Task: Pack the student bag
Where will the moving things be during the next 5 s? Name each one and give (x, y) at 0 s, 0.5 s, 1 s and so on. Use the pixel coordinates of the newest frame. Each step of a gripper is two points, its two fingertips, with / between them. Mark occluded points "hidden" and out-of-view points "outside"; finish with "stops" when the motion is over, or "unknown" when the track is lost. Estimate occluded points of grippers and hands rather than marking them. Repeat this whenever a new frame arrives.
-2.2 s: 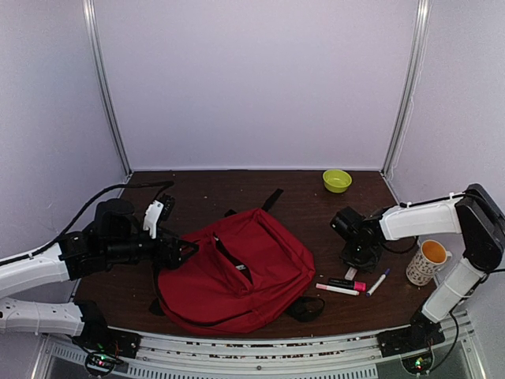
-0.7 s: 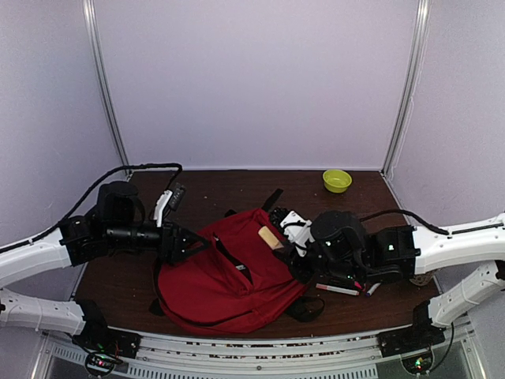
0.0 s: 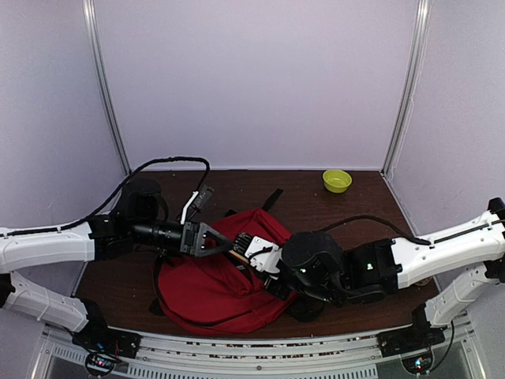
pale orange highlighter: (245, 261) (242, 258) (241, 259) (233, 255) (212, 252) (209, 252) (208, 252) (208, 252) (213, 252) (222, 253) (231, 256)
robot's left gripper: (228, 246)/(233, 245) (236, 248)/(237, 248) (235, 247)/(237, 248) (219, 244)/(222, 245) (200, 243)/(204, 244) (198, 244)/(201, 245) (197, 244)/(200, 245) (197, 244)/(200, 245) (203, 244)/(207, 245) (214, 238)/(218, 239) (222, 249)/(226, 248)
robot's right gripper: (249, 265)/(254, 255) (246, 264)/(251, 254) (242, 267)/(253, 248) (243, 266)/(268, 235) (260, 244)/(284, 229) (240, 263)/(260, 250) (243, 267)/(259, 257) (254, 266)/(254, 266) (255, 263)/(256, 263) (256, 259)/(257, 259) (253, 258)/(254, 258)

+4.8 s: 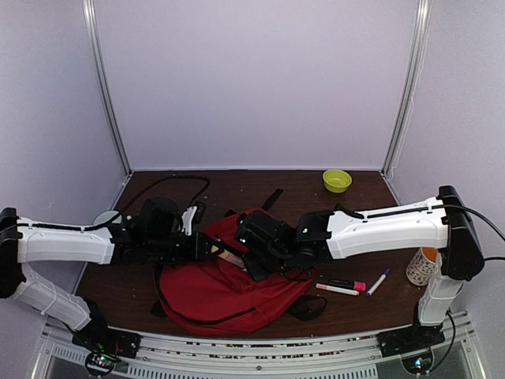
pale orange highlighter: (228, 256) (235, 255) (240, 256) (243, 255) hidden (244, 263) stops
robot's left gripper: (218, 249)/(222, 249) (226, 249)/(230, 248) (232, 250)/(235, 250) (237, 249)/(241, 248) (227, 248)/(243, 247) (196, 230)/(218, 236) (160, 225)/(186, 233) (119, 208)/(148, 214) (107, 212)/(138, 223) stops
robot's right gripper: (254, 259)/(255, 259) (252, 257)/(252, 257) (251, 257)/(252, 256) (251, 257)/(251, 257) (251, 256)/(251, 256) (250, 257)/(251, 256) (251, 255)/(272, 246) (284, 226)/(323, 216) (325, 228)/(364, 226) (350, 259)/(380, 268) (333, 275)/(358, 290)

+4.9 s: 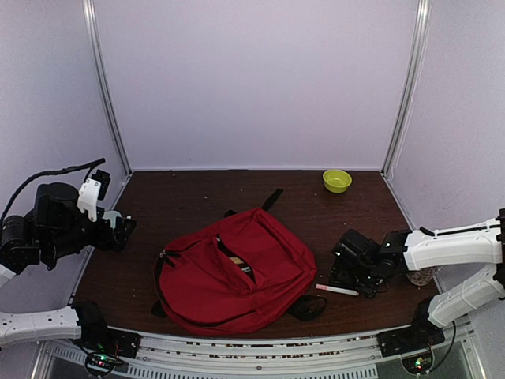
black highlighter with pink cap: (346, 284) (345, 284) (342, 283) (339, 282) (340, 281) (341, 269) (339, 250) (323, 236) (316, 234) (283, 249) (257, 269)
robot's left gripper: (105, 211)/(135, 223) (104, 211)/(135, 223) (104, 211)/(135, 223) (104, 211)/(135, 223) (104, 211)/(135, 223) (107, 213)/(137, 225) (121, 217)/(150, 231) (154, 224)/(176, 236) (185, 235)/(201, 244) (196, 239)/(207, 247) (206, 246)/(214, 252)
robot's right gripper: (333, 273)/(359, 287) (329, 273)/(354, 288) (324, 265)/(349, 277) (335, 273)/(354, 279) (337, 272)/(345, 274) (342, 261)/(350, 263) (334, 242)/(343, 244) (319, 233)/(328, 236) (312, 230)/(320, 233) (272, 245)/(280, 240) (255, 274)/(261, 264)

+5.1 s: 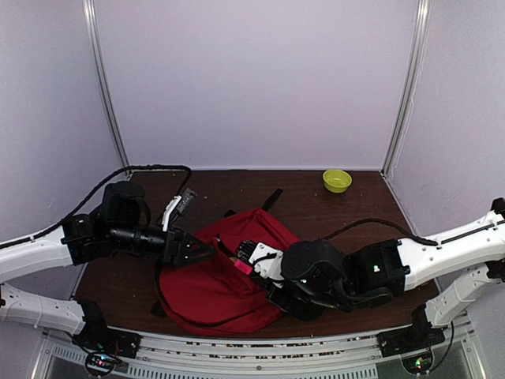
black highlighter with pink cap: (253, 275) (245, 278) hidden hidden hidden hidden hidden (226, 262) (231, 266) (238, 270) (247, 269)
robot's left gripper: (207, 248)/(215, 253) (217, 252)/(224, 256) (229, 260)/(234, 265) (235, 268)/(238, 270) (238, 268)/(240, 270) (237, 265)/(238, 267) (223, 255)/(225, 256) (215, 257)/(218, 258) (222, 262)/(225, 263) (230, 269)/(233, 269) (245, 265)/(248, 265)
robot's right gripper: (253, 278)/(259, 268) (248, 282)/(253, 271) (244, 283)/(249, 272) (243, 280)/(249, 269) (245, 279)/(251, 268) (242, 283)/(257, 258) (246, 273)/(268, 244) (253, 259)/(275, 241) (254, 262)/(276, 245) (255, 263)/(277, 247) (258, 263)/(280, 247)

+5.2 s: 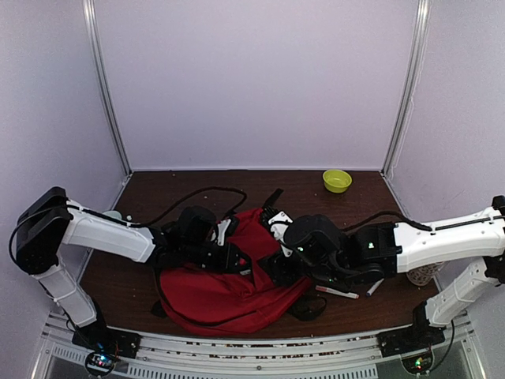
white marker with pink cap: (337, 292) (337, 292) (337, 292) (337, 292) (337, 292) (337, 292) (337, 292) (337, 292) (336, 292) (332, 292) (320, 278)
robot's left gripper: (247, 263)/(250, 263) (233, 263)/(248, 264) (212, 246)/(228, 249) (183, 240)/(204, 246) (170, 239)/(197, 246) (170, 240)/(196, 246) (169, 240)/(195, 247) (169, 240)/(195, 246) (169, 240)/(195, 246) (171, 240)/(196, 247) (182, 238)/(207, 248)
robot's right gripper: (259, 261)/(281, 245) (260, 260)/(282, 244) (263, 256)/(286, 241) (293, 246)/(320, 237) (335, 249)/(366, 249) (351, 271)/(374, 277) (332, 278)/(356, 280) (324, 292)/(345, 285) (326, 293)/(335, 289) (329, 292)/(332, 291) (319, 274)/(322, 273)

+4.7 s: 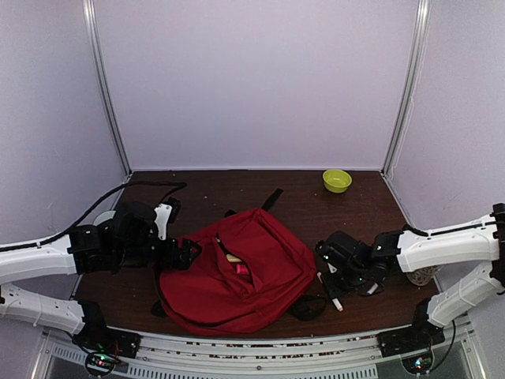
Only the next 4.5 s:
white marker with pink cap: (330, 291) (311, 267) (287, 263) (264, 279) (259, 275) (258, 275) (257, 274) (235, 255) (215, 257) (214, 260)
robot's left gripper: (174, 240)/(201, 249) (195, 233)/(215, 243) (224, 237)/(230, 247) (244, 249)/(245, 258) (245, 255)/(245, 259) (243, 259)/(243, 260) (243, 258)/(243, 260) (226, 244)/(227, 245) (201, 250)/(202, 251) (200, 253)/(202, 253)
robot's right gripper: (325, 287)/(328, 286) (306, 263)/(308, 261) (281, 259)/(283, 257) (255, 274)/(257, 270) (251, 273)/(252, 270) (250, 271)/(252, 267) (250, 271)/(254, 262) (249, 272)/(270, 242) (285, 249)/(317, 226) (323, 222)/(357, 214)

